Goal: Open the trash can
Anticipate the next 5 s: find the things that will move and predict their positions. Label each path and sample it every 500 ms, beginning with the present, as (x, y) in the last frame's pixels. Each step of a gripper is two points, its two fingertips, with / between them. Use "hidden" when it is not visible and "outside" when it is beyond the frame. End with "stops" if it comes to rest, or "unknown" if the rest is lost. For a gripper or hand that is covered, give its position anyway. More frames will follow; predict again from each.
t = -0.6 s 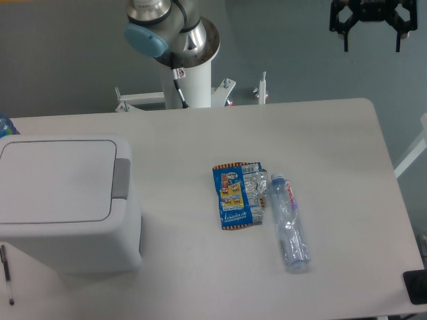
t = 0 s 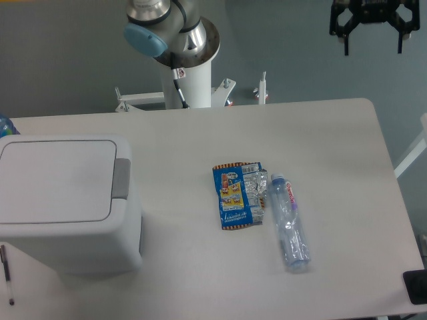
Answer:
white trash can lid: (56, 181) (56, 181) (56, 181) (56, 181) (56, 181) (56, 181) (56, 181) (56, 181) (56, 181) (56, 181) (48, 177)
gripper: (402, 48)/(351, 51) (372, 84)/(320, 92) (286, 132)/(236, 135) (217, 168)/(167, 167) (195, 184)/(145, 181) (184, 185)/(133, 182) (182, 186)/(132, 183) (175, 187)/(125, 183) (176, 187)/(126, 184) (176, 190)/(126, 187) (176, 192)/(127, 188)

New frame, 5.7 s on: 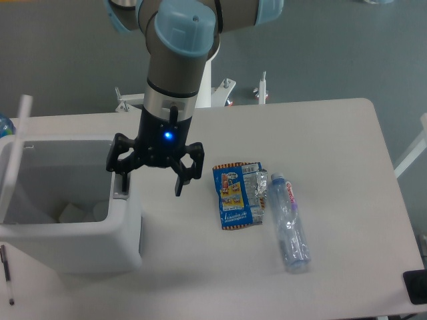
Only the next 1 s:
white trash can lid: (14, 160) (3, 167) (3, 167)
gripper: (176, 193)/(127, 189) (190, 186)/(135, 183) (314, 151)/(260, 163)

